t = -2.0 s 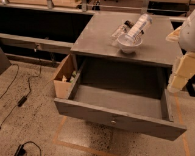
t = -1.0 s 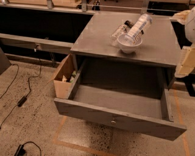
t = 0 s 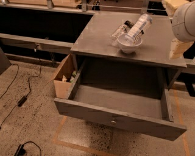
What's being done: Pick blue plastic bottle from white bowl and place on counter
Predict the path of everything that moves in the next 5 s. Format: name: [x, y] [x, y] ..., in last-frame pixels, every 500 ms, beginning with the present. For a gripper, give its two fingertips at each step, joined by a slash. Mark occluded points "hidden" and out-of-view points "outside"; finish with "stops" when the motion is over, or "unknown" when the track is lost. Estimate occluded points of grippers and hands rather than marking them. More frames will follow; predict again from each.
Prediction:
blue-labelled plastic tea bottle: [138, 30] [138, 30] [138, 30] [138, 30] [138, 30] [138, 30] [138, 30] [137, 31] [139, 28] [141, 23] [143, 19]
robot gripper with yellow fingers: [163, 2]/[173, 58] [162, 3]/[173, 56] [164, 1]/[176, 48] [161, 0]/[172, 42] [154, 1]/[166, 39] [146, 3]/[161, 38] [140, 7]/[156, 39] [138, 16]/[149, 37] [139, 16]/[148, 33] [143, 11]/[151, 28] [146, 7]/[153, 23]

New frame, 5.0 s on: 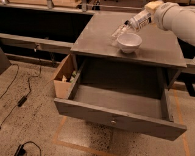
blue-labelled plastic tea bottle: [143, 19] [143, 9] [153, 8] [168, 12] [169, 16] [168, 22] [170, 32] [168, 38] [163, 42] [159, 44] [156, 46]
white bowl: [129, 43] [129, 43] [129, 43] [129, 43] [129, 43] [129, 43] [129, 43] [129, 43] [126, 42] [123, 42] [121, 42]
clear water bottle: [118, 35] [118, 35] [118, 35] [118, 35] [118, 35] [118, 35] [118, 35] [118, 35] [116, 34] [115, 34] [114, 33]
robot gripper with yellow fingers: [146, 7]/[153, 23] [149, 2]/[154, 15] [160, 3]/[163, 16] [175, 8]/[176, 21] [176, 12]/[176, 25] [174, 16]/[174, 31] [175, 26]/[175, 40] [173, 31]/[173, 46] [168, 34]/[170, 49] [163, 36]/[165, 51] [160, 37]/[162, 52]

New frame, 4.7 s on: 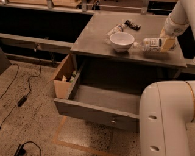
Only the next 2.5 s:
robot gripper with yellow fingers: [161, 37]/[163, 51] [160, 38]/[162, 53] [159, 37]/[161, 53] [161, 32]/[163, 55] [175, 21]/[172, 53] [187, 15]/[179, 49]

